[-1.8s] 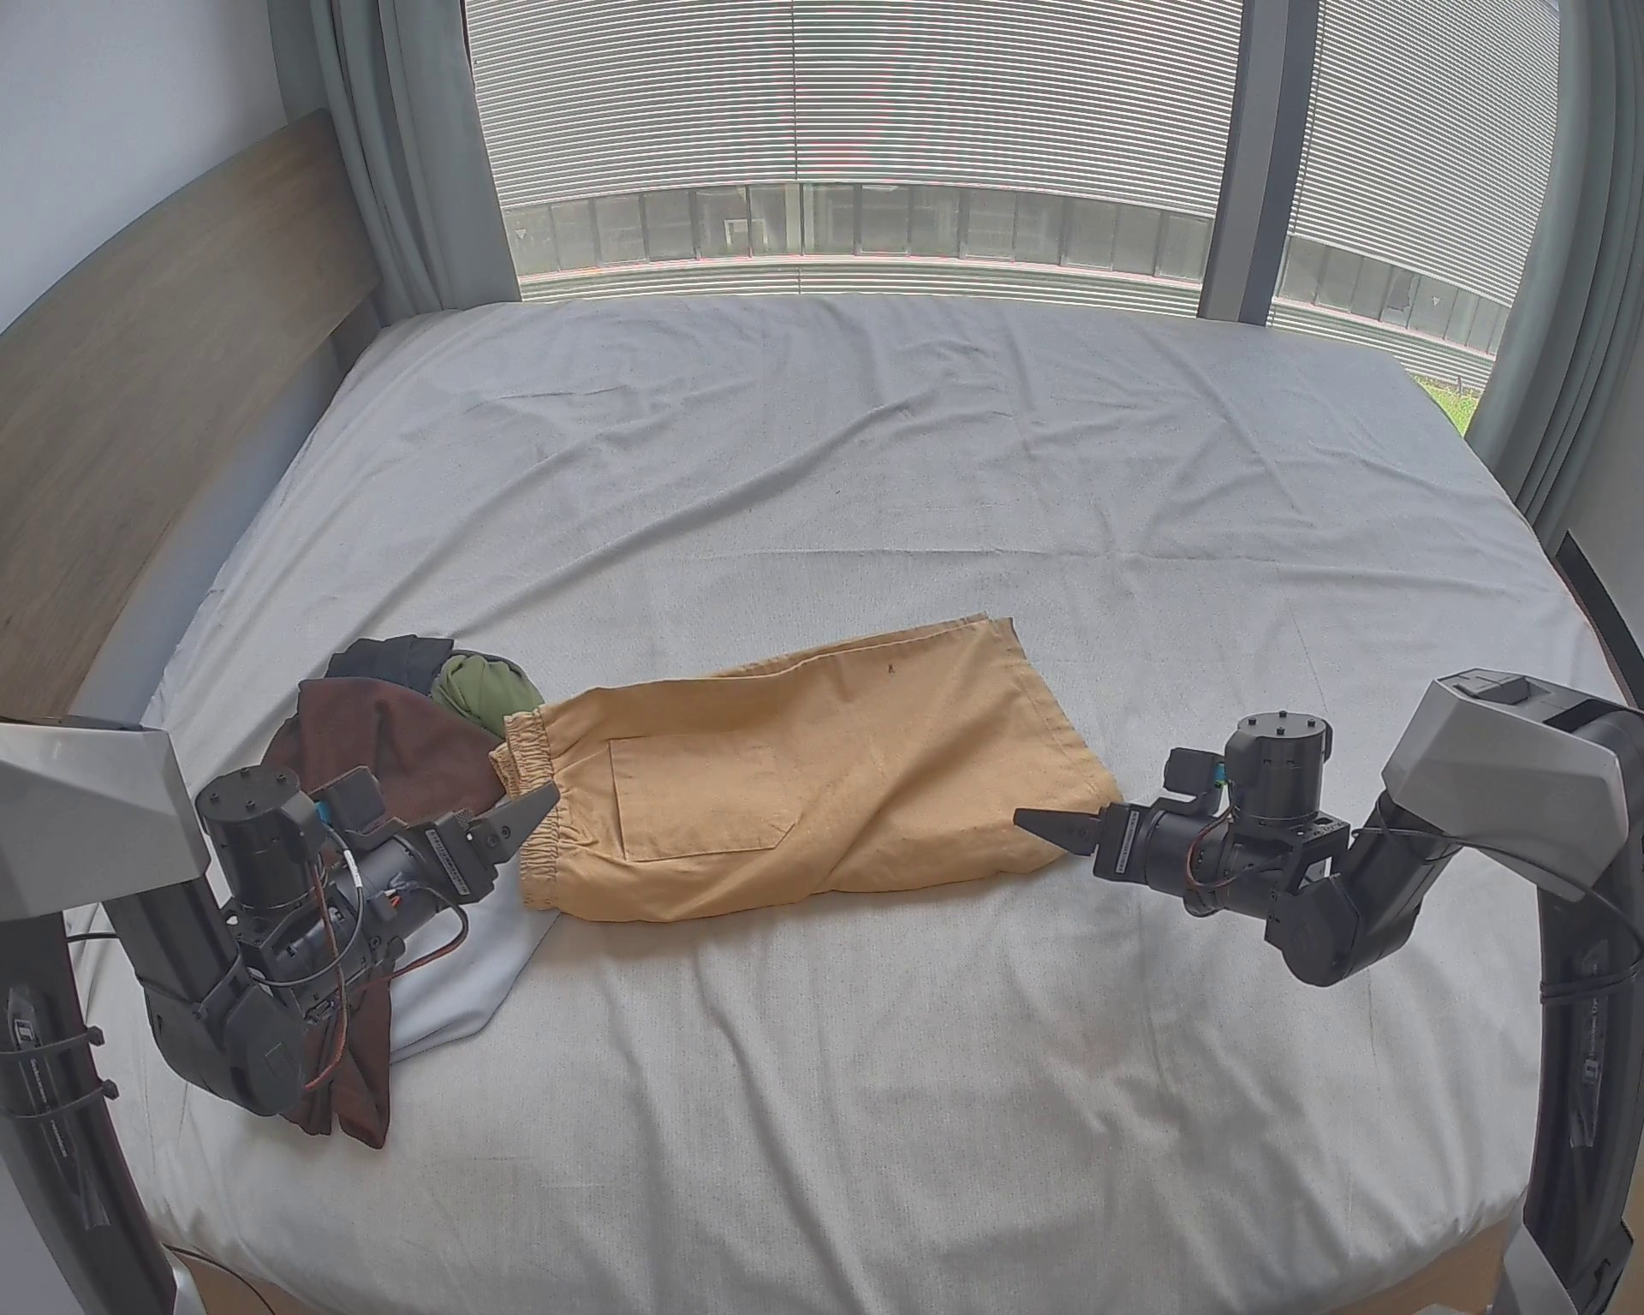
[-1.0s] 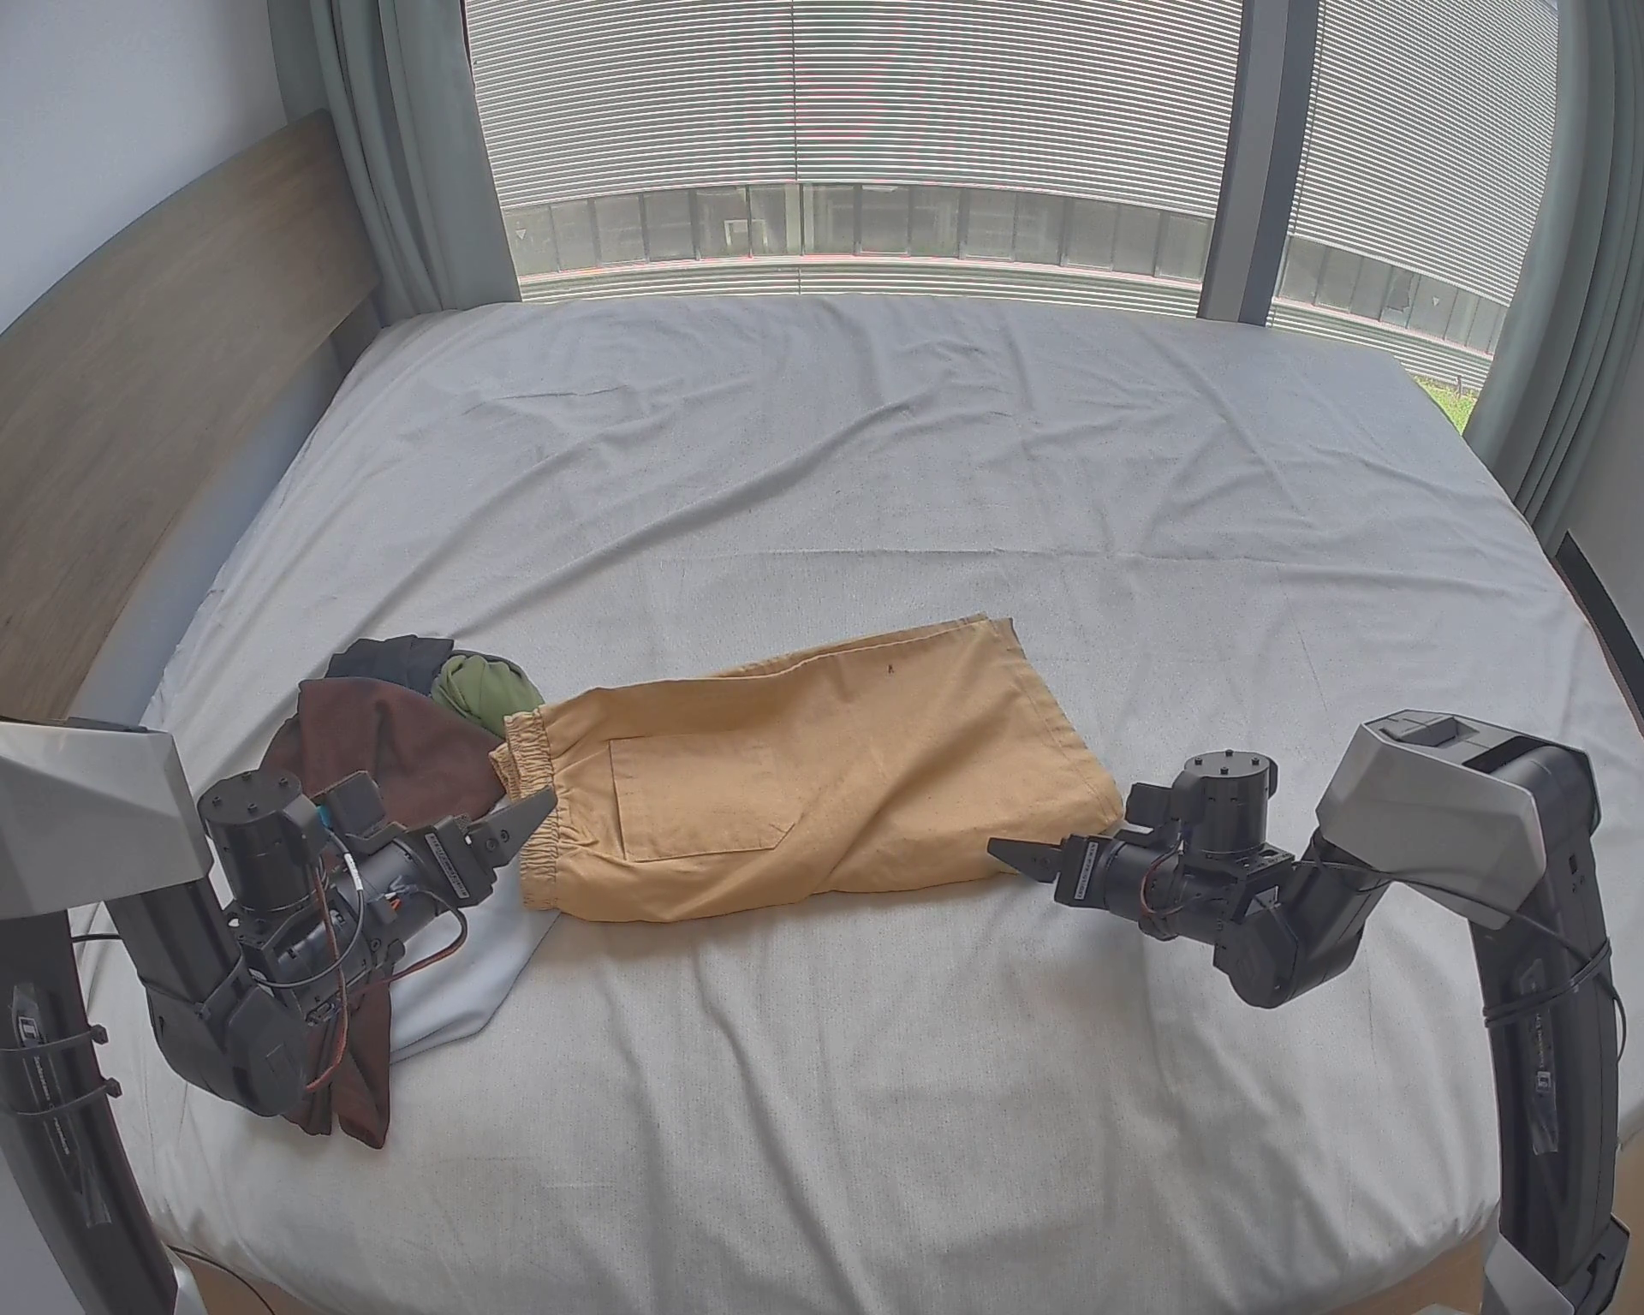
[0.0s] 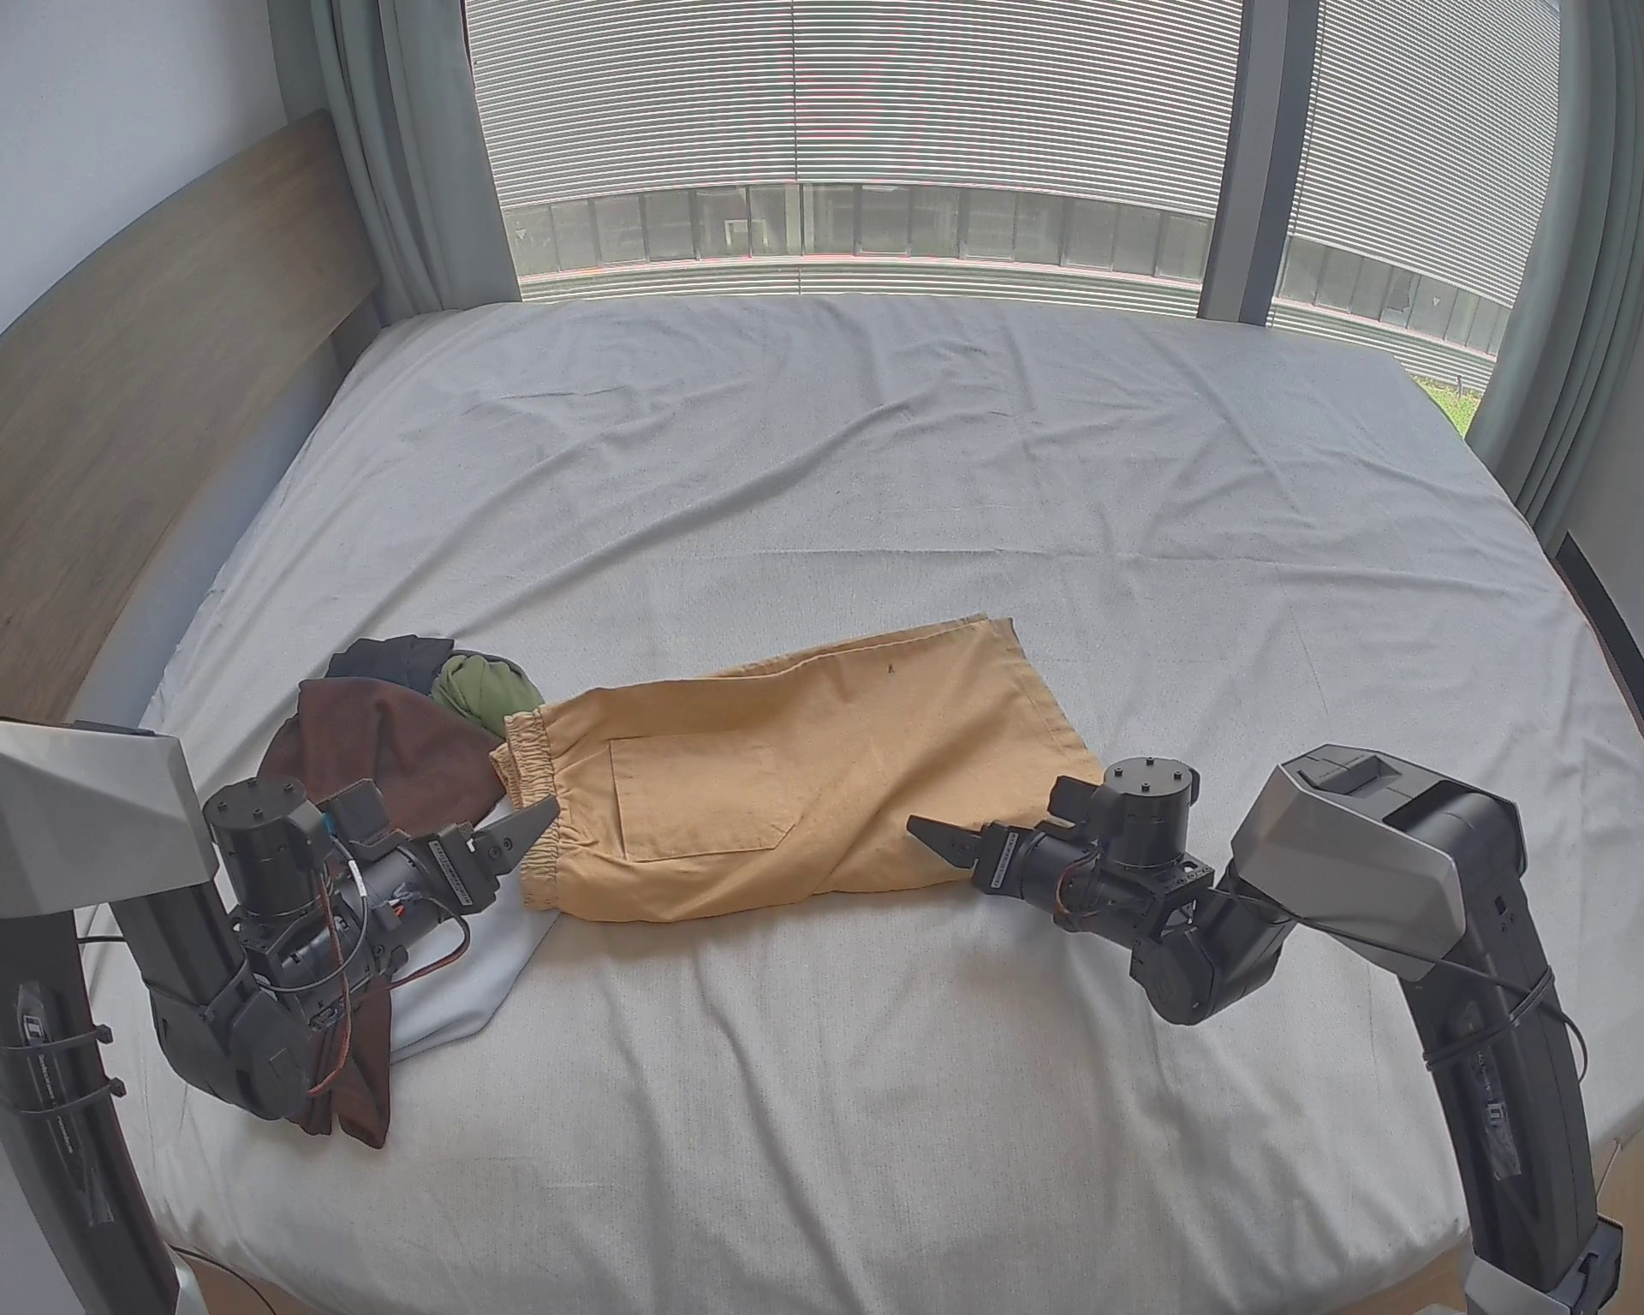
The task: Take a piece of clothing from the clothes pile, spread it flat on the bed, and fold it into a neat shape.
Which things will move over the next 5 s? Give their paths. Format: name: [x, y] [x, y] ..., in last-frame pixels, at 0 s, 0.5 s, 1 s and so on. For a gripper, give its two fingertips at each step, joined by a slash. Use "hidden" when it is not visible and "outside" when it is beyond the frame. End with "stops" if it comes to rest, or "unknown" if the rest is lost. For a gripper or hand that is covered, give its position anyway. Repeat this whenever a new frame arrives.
tan shorts: [812, 776] [813, 779] [822, 786] [855, 832] [894, 889] [909, 911] [923, 933] [935, 950] stops
robot's left gripper: [470, 825]/[551, 803] [471, 828]/[552, 805] [471, 834]/[552, 811] [471, 832]/[552, 809] [471, 830]/[552, 808] [470, 828]/[551, 805] [472, 830]/[553, 807] [475, 834]/[556, 812] [482, 847]/[564, 827] [501, 882]/[585, 864] [549, 947]/[635, 934]
robot's right gripper: [918, 815]/[993, 828] [953, 831]/[962, 832] [966, 824]/[971, 825] [1016, 881]/[1021, 881] [1063, 963]/[1068, 962] [1099, 1030]/[1104, 1029] [1080, 1050]/[1132, 1036] [1022, 1145]/[1116, 1104] [939, 1102]/[1035, 1050] [955, 943]/[1045, 917] [979, 913]/[1067, 894]

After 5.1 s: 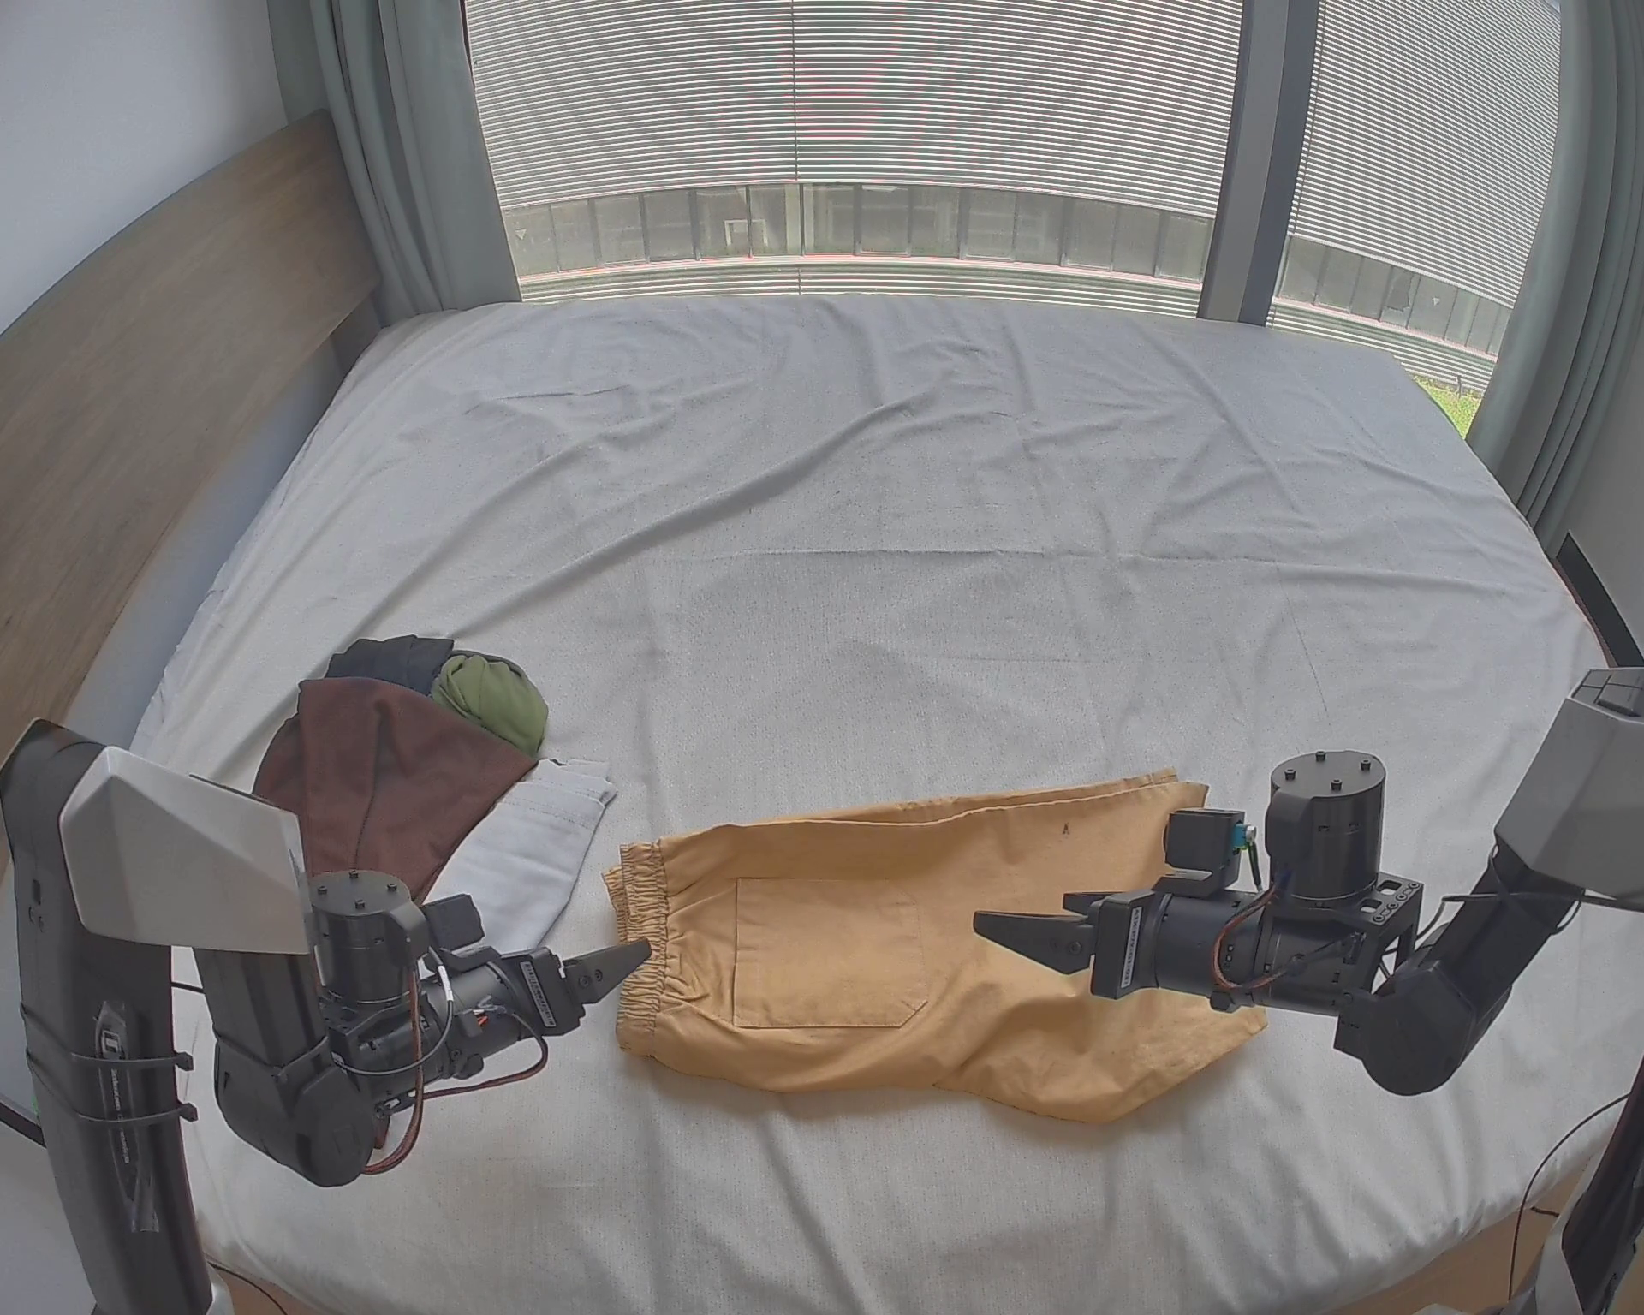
tan shorts: [935, 950] [935, 950] [935, 950] [928, 950] [909, 949] [891, 948] [870, 948] [832, 949] [829, 945] [867, 942] [904, 940]
robot's left gripper: [557, 955]/[643, 942] [592, 978]/[678, 964] [619, 978]/[705, 964] [642, 961]/[725, 941] [679, 952]/[689, 949] [617, 929]/[628, 925] [588, 918]/[598, 914] [538, 917]/[547, 912] [568, 892]/[578, 889] [655, 871]/[666, 868] [734, 848]/[745, 846]
robot's right gripper: [981, 911]/[1069, 891] [989, 900]/[1076, 882] [987, 894]/[1075, 876] [981, 900]/[1070, 881] [981, 903]/[1069, 884] [985, 906]/[1072, 888] [981, 910]/[1068, 891] [975, 922]/[1062, 901] [976, 921]/[1063, 901] [989, 905]/[1076, 885] [1014, 874]/[1100, 858]

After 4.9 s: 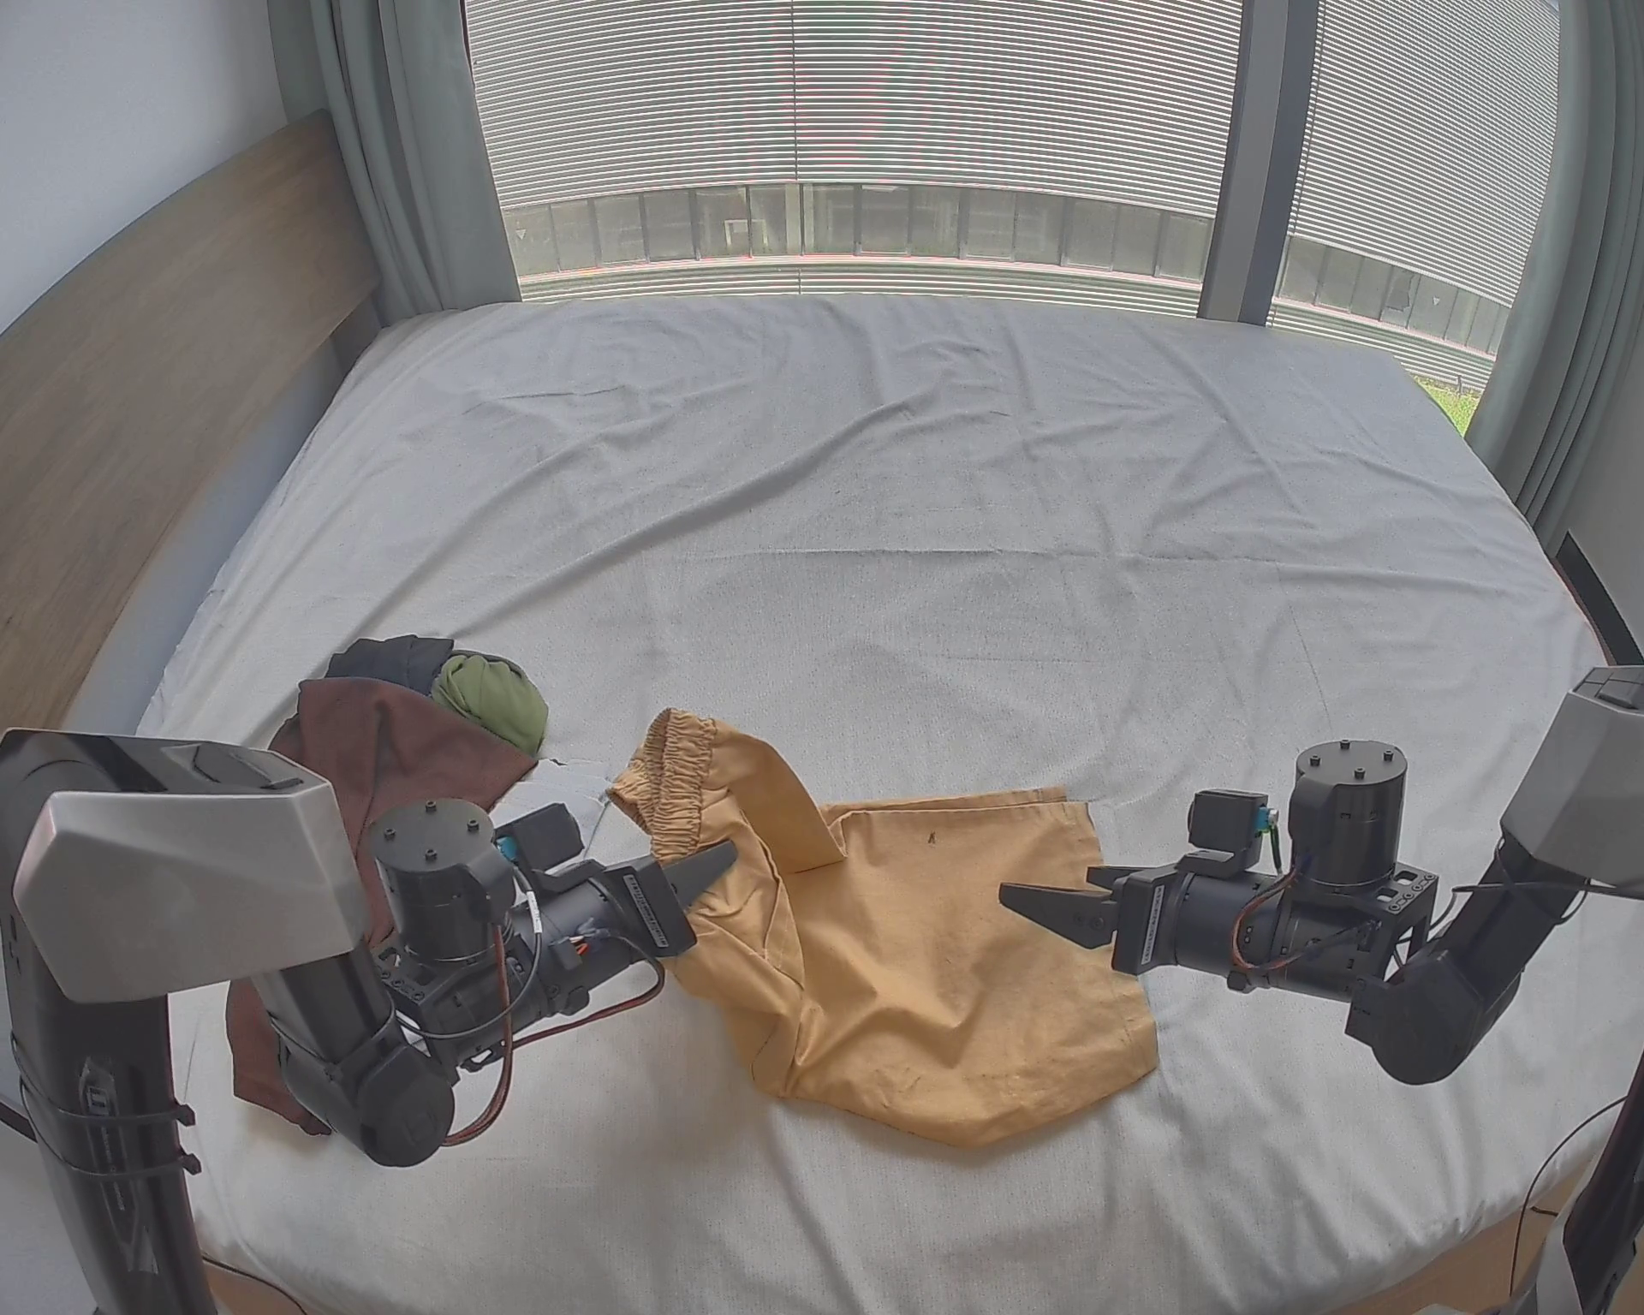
tan shorts: [896, 940] [932, 940] [953, 940] [965, 941] [974, 947] [981, 955] stops
robot's left gripper: [716, 849]/[728, 847] [799, 847]/[811, 845] [875, 847]/[887, 844] [940, 842]/[953, 839] [992, 865]/[1005, 863] [978, 883]/[1000, 880] [907, 892]/[1010, 874] [844, 896]/[944, 875] [686, 884]/[780, 869] [521, 884]/[613, 912] [490, 953]/[580, 1000]
robot's right gripper: [1006, 883]/[1092, 866] [1060, 828]/[1143, 818] [1096, 796]/[1177, 792] [1118, 776]/[1197, 777] [1125, 772]/[1202, 773] [1123, 773]/[1200, 774] [1119, 778]/[1196, 779] [1101, 806]/[1180, 804] [1087, 882]/[1168, 869] [1090, 947]/[1173, 924] [1081, 1015]/[1166, 987]

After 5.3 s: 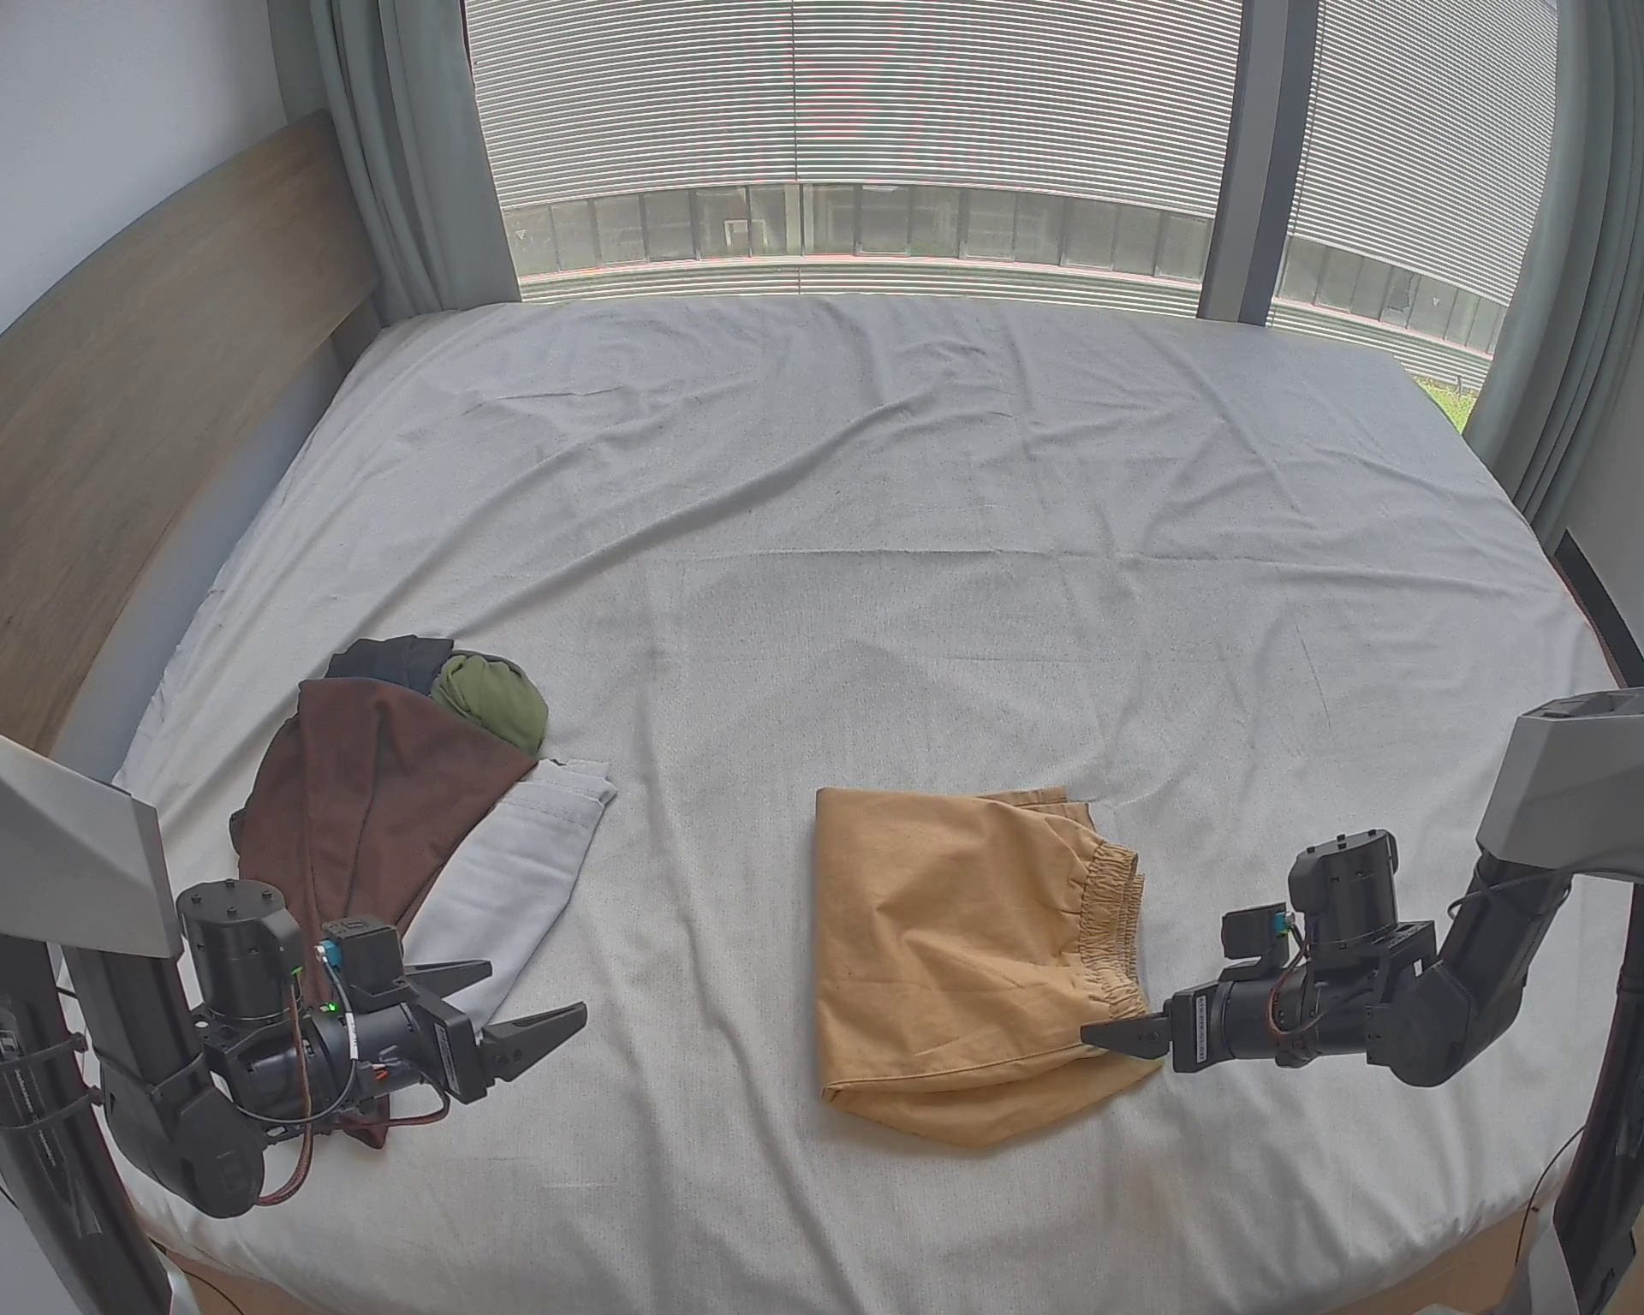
tan shorts: [984, 963] [984, 963] [984, 963] [981, 963] [973, 963] [956, 957] [935, 931] [912, 894] [890, 857] [874, 812] [862, 760]
robot's right gripper: [1085, 1023]/[1168, 998] [1086, 1028]/[1168, 1007] [1061, 1014]/[1139, 1005] [1026, 1014]/[1103, 1008] [1026, 1016]/[1087, 1010] [1036, 983]/[1049, 980] [990, 934]/[1002, 932] [961, 878]/[972, 874] [932, 817]/[944, 814] [911, 707]/[922, 708] [896, 661]/[906, 663]

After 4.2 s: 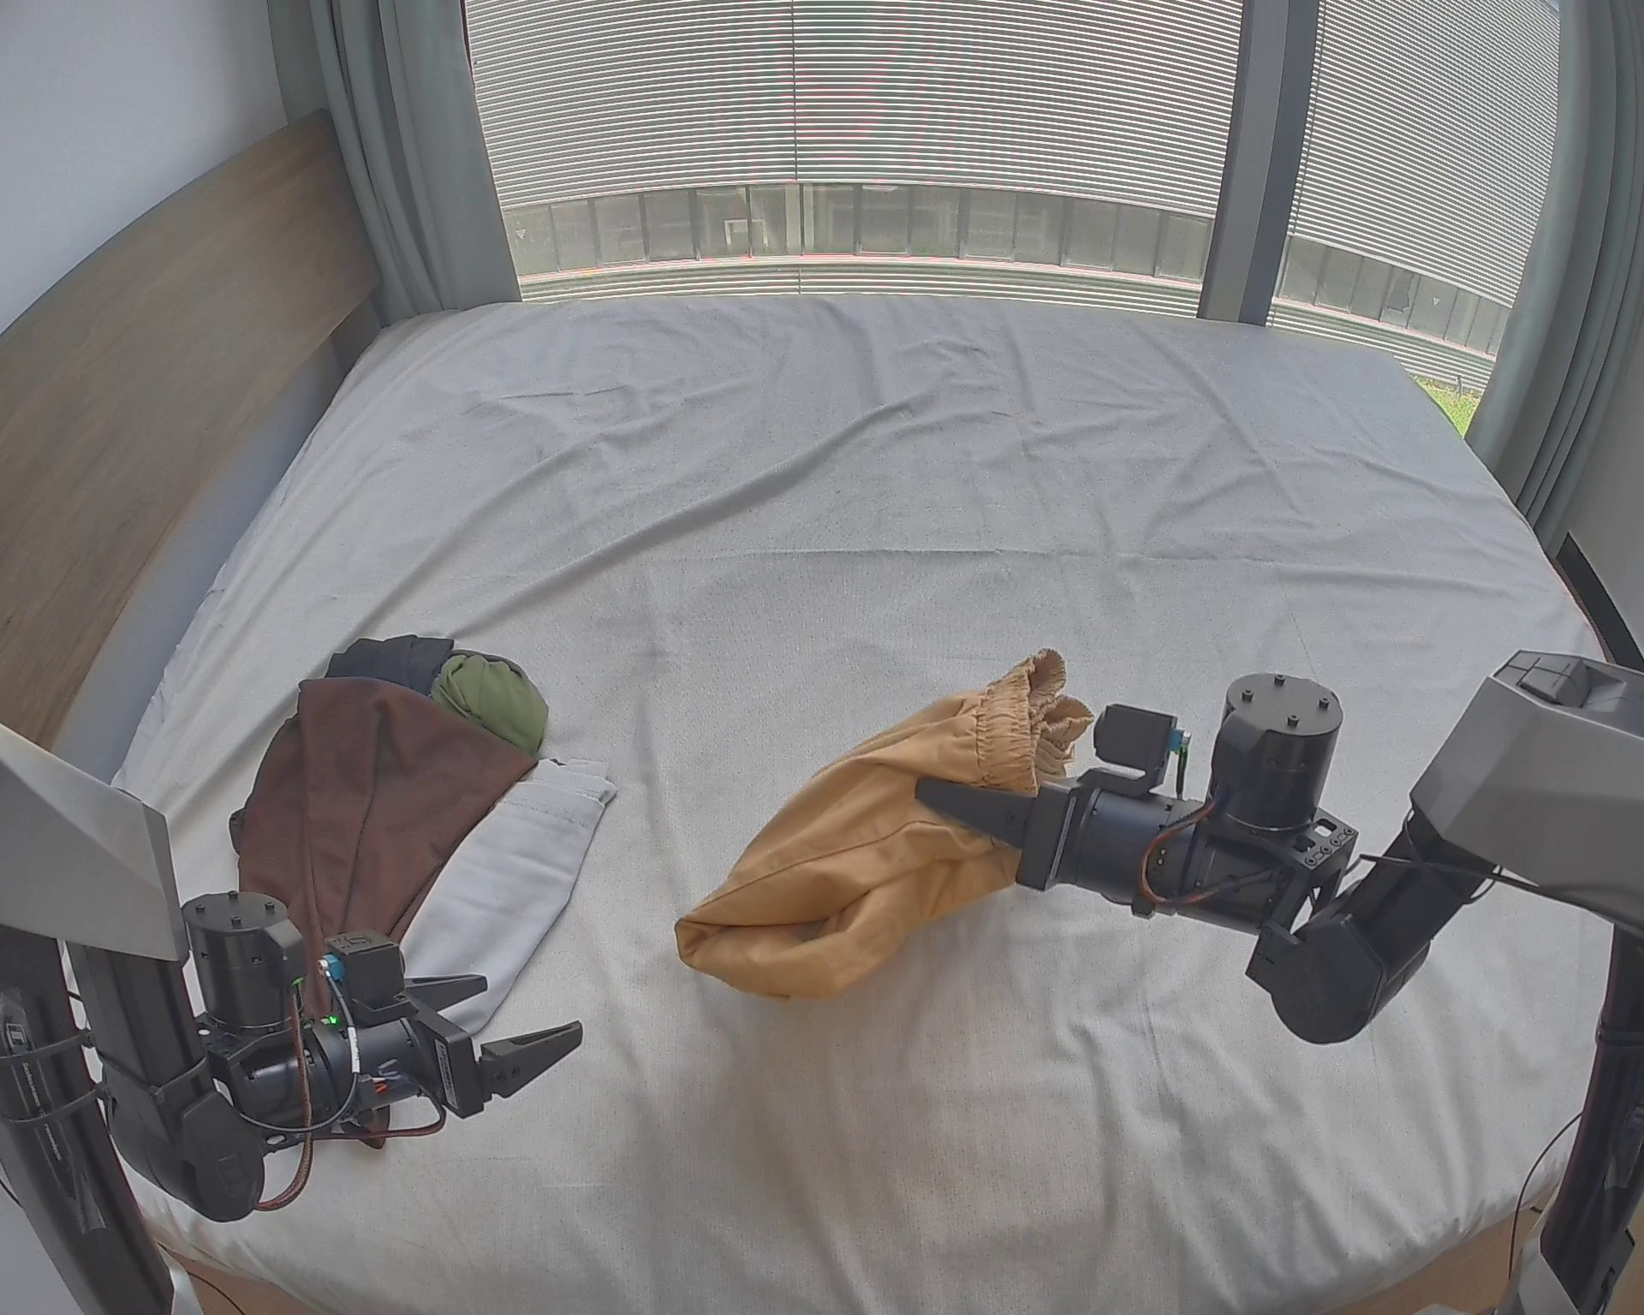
tan shorts: [881, 842] [869, 791] [857, 740] [845, 688] [835, 664] [825, 639] [844, 696] [863, 753] [879, 799] stops
robot's right gripper: [924, 781]/[936, 779] [904, 686]/[915, 687] [890, 657]/[901, 660] [888, 628]/[899, 631] [873, 594]/[884, 598] [869, 578]/[880, 581] [912, 749]/[922, 749] [936, 820]/[947, 820] [947, 840]/[1010, 841] [1037, 705]/[1101, 716] [953, 676]/[1021, 684]

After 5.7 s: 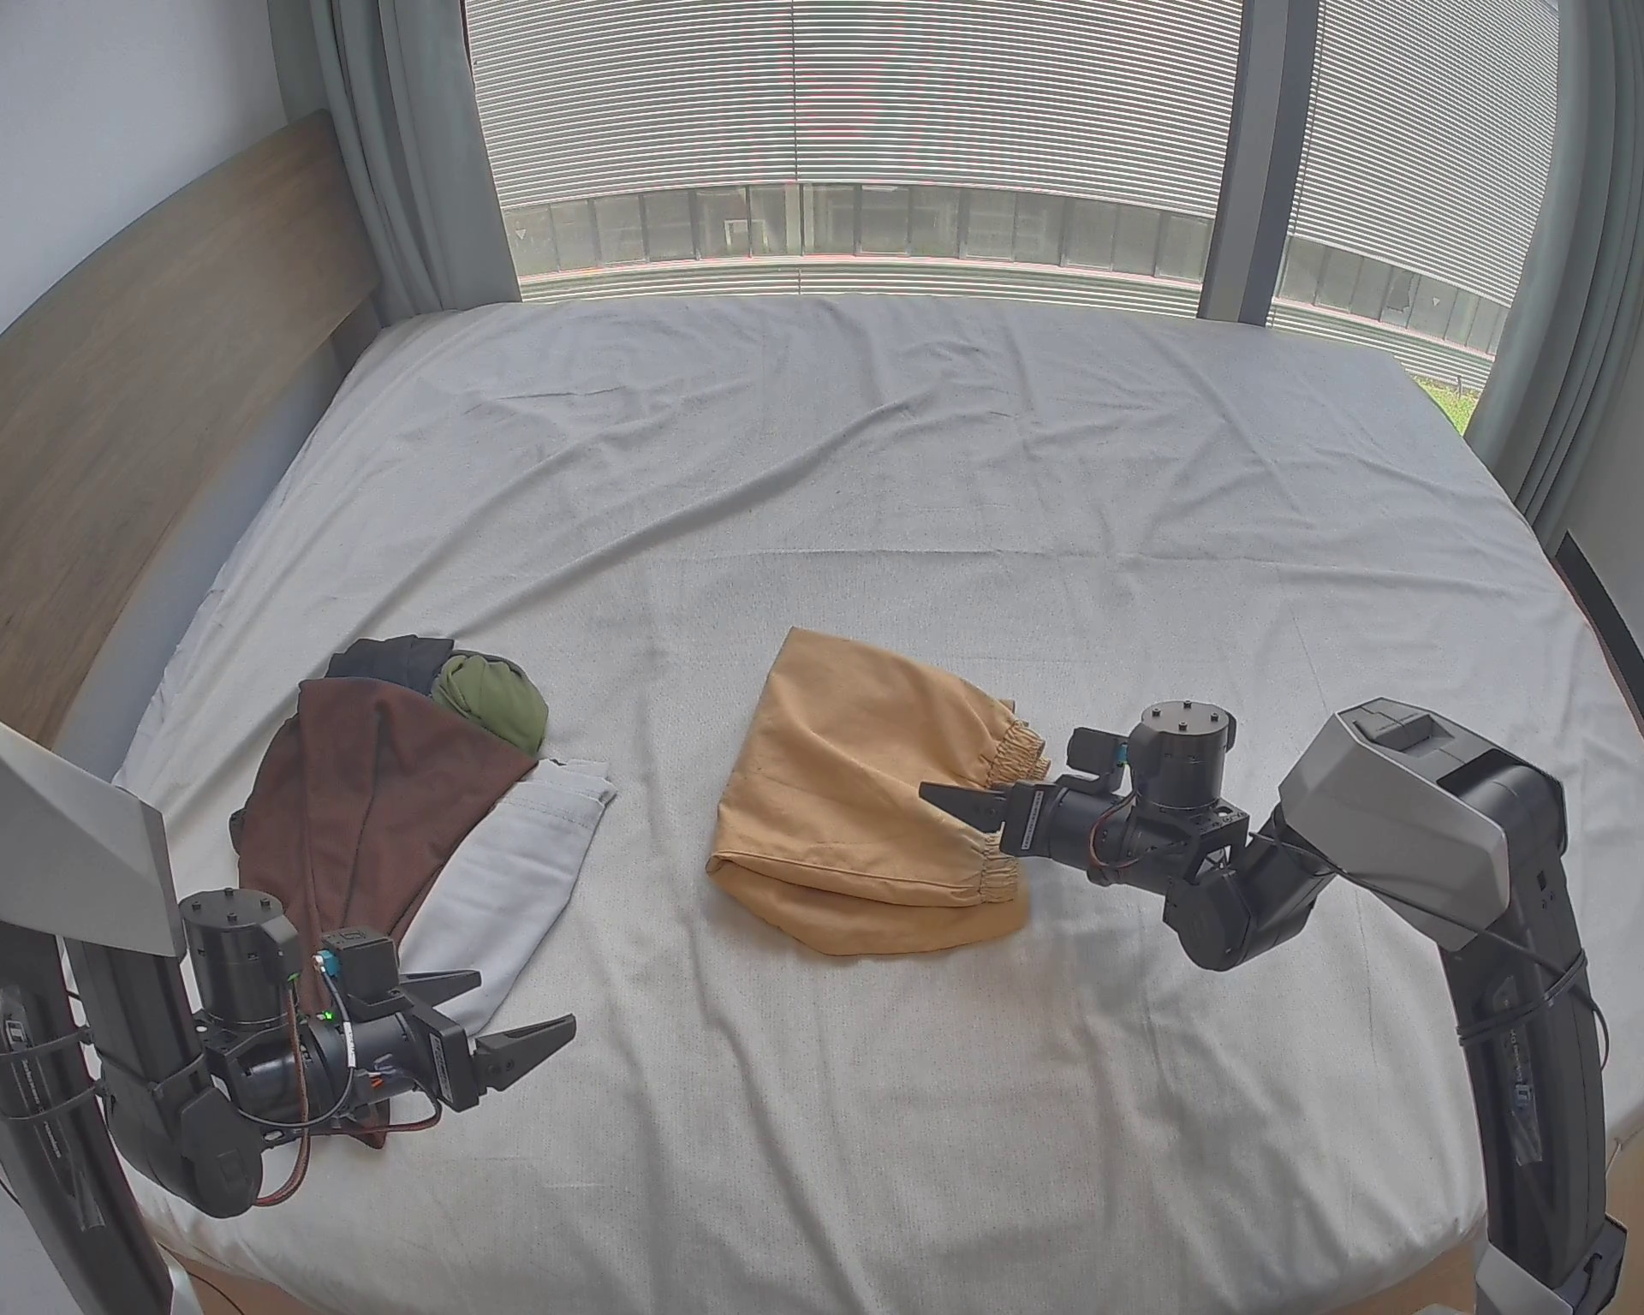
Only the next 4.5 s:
robot's left gripper: [479, 975]/[569, 1021] [479, 971]/[568, 1018] [451, 900]/[540, 944] [375, 801]/[453, 859] [248, 829]/[293, 922] [159, 1056]/[199, 1212] [40, 1037]/[108, 1171] [59, 1072]/[177, 1212] [42, 1054]/[169, 1168] [55, 1077]/[176, 1158]
robot's right gripper: [927, 782]/[996, 786] [929, 793]/[1000, 798] [987, 607]/[1063, 622] [1262, 467]/[1306, 501] [1631, 622]/[1615, 616] outside outside outside outside outside

